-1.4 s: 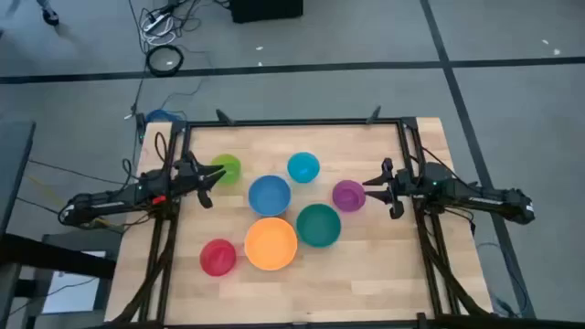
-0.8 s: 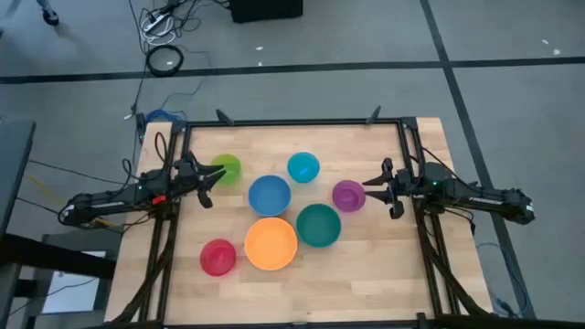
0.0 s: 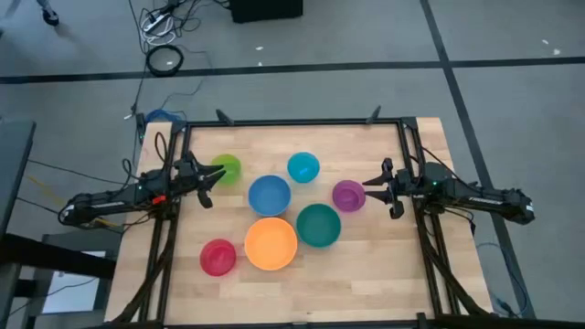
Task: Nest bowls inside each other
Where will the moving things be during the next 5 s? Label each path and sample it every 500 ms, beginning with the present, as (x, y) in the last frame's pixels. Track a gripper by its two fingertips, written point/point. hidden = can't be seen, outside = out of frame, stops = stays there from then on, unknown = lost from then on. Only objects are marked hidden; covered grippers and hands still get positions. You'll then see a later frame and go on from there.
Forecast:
robot's left gripper: (224, 167)/(226, 172) (223, 165)/(225, 170) (212, 155)/(214, 160) (203, 150)/(204, 155) (204, 144)/(207, 149) (237, 160)/(238, 167) (237, 197)/(237, 203) (235, 198)/(235, 204) (229, 195)/(229, 201) (235, 198)/(234, 204) (252, 202)/(249, 206)
robot's right gripper: (364, 192)/(363, 185) (372, 184)/(371, 175) (394, 175)/(389, 168) (401, 171)/(396, 163) (391, 158)/(390, 151) (336, 140)/(339, 135) (307, 181)/(309, 175) (273, 203)/(275, 194) (296, 201)/(298, 190) (313, 201)/(315, 190) (326, 177)/(330, 166)

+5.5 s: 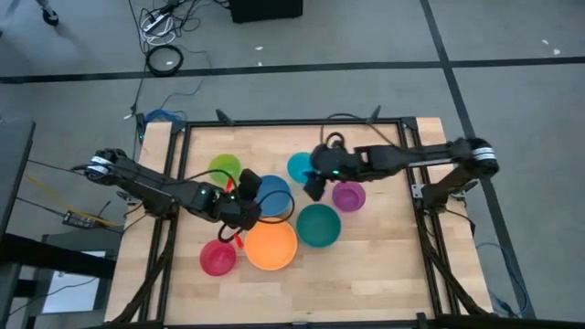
large blue bowl: (270, 196) (270, 196) (270, 196) (271, 196) (272, 209) (273, 223) (274, 237) (272, 243) stops
dark teal bowl: (318, 226) (318, 226) (318, 226) (318, 226) (318, 226) (318, 226) (318, 226) (320, 225) (320, 225) (312, 223) (303, 220)
robot's left gripper: (259, 189)/(257, 194) (267, 179)/(265, 184) (268, 175)/(266, 181) (268, 175)/(266, 181) (266, 171)/(265, 176) (247, 162)/(248, 169) (245, 168)/(247, 175) (242, 166)/(244, 173) (235, 164)/(237, 172) (234, 165)/(236, 172) (229, 161)/(231, 168)
robot's right gripper: (303, 173)/(309, 164) (289, 184)/(295, 176) (287, 192)/(292, 185) (284, 192)/(289, 186) (279, 181)/(279, 180) (280, 208)/(280, 208) (278, 217)/(278, 212) (303, 200)/(306, 192) (325, 203)/(329, 195) (322, 207)/(326, 200) (325, 202)/(325, 201)

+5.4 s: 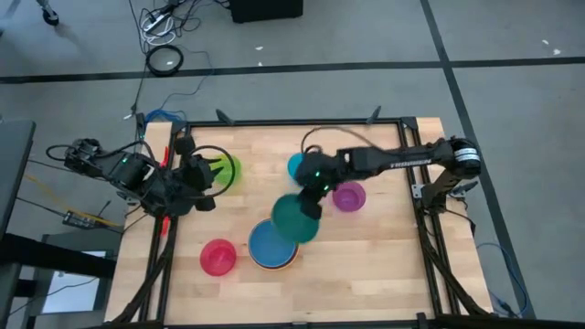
dark teal bowl: (295, 218) (287, 227) (278, 235) (271, 242) stops
small cyan bowl: (303, 167) (303, 167) (303, 167) (303, 167) (303, 167) (303, 167) (303, 167) (305, 168) (297, 171) (283, 196) (275, 223)
robot's right gripper: (297, 201)/(297, 201) (277, 220)/(277, 220) (281, 224)/(282, 218) (287, 196)/(289, 189) (306, 168)/(310, 162) (302, 178)/(306, 170) (303, 182)/(305, 174) (302, 186)/(303, 178) (299, 180)/(299, 180) (278, 222)/(278, 222) (281, 236)/(281, 236)

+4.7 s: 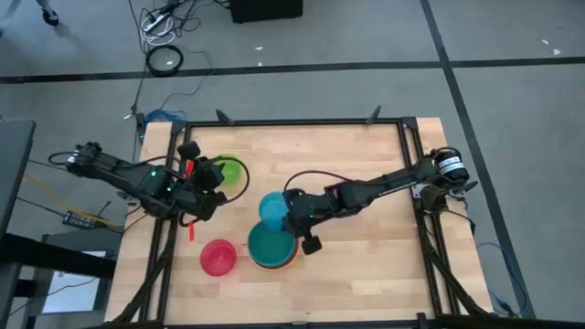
small cyan bowl: (277, 211) (273, 231) (271, 241) stops
lime green bowl: (225, 169) (225, 169) (225, 169) (225, 169) (225, 169) (225, 169) (226, 169) (236, 175) (262, 206) (269, 233) (270, 239)
robot's left gripper: (221, 157)/(224, 163) (221, 156)/(224, 162) (223, 160)/(225, 166) (219, 175)/(219, 181) (225, 173)/(224, 178) (222, 179)/(222, 184) (230, 178)/(230, 183) (239, 179)/(239, 179) (260, 229)/(260, 229) (266, 246)/(265, 251) (265, 247)/(263, 253)
robot's right gripper: (281, 229)/(281, 229) (281, 244)/(280, 243) (277, 251)/(275, 245) (297, 199)/(298, 194) (324, 198)/(327, 191) (325, 207)/(330, 196) (326, 208)/(331, 198) (334, 194)/(341, 185) (344, 189)/(352, 180) (344, 190)/(351, 181) (347, 193)/(355, 185)

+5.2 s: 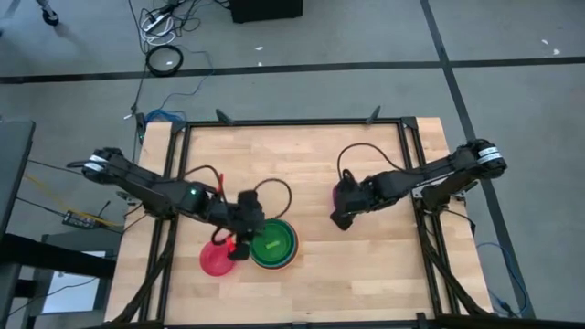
purple bowl: (348, 196) (349, 194) (352, 193) (345, 193) (294, 216) (273, 236) (271, 241) stops
robot's left gripper: (265, 229)/(264, 236) (253, 204)/(253, 211) (250, 200)/(250, 208) (231, 196)/(232, 203) (220, 202)/(221, 209) (218, 207)/(219, 214) (221, 242)/(222, 249) (224, 273)/(226, 279) (221, 271)/(223, 277) (220, 273)/(222, 279) (221, 274)/(221, 275)
robot's right gripper: (342, 208)/(349, 201) (341, 209)/(348, 203) (342, 210)/(348, 203) (339, 205)/(339, 205) (280, 239)/(280, 239) (273, 255)/(273, 251) (288, 249)/(289, 240) (301, 254)/(302, 244) stops

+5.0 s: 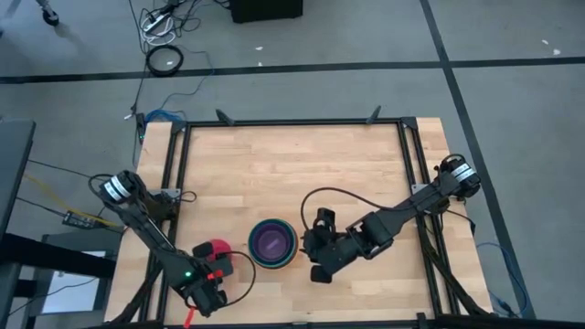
pink-red bowl: (215, 257) (260, 238) (269, 242) stops
robot's left gripper: (221, 274)/(221, 275) (262, 257)/(262, 257) (271, 251)/(271, 257) (273, 255)/(273, 262) (260, 225)/(262, 234) (275, 200)/(277, 209) (223, 92)/(227, 101) (173, 106)/(176, 113) (186, 136)/(188, 143) (208, 160)/(209, 166) (224, 174)/(225, 180)
robot's right gripper: (301, 250)/(302, 240) (306, 238)/(308, 229) (316, 241)/(318, 232) (316, 241)/(319, 232) (315, 226)/(318, 217) (279, 251)/(277, 240) (368, 135)/(363, 123) (420, 153)/(415, 141) (414, 171)/(410, 161) (379, 190)/(376, 181) (369, 203)/(366, 195)

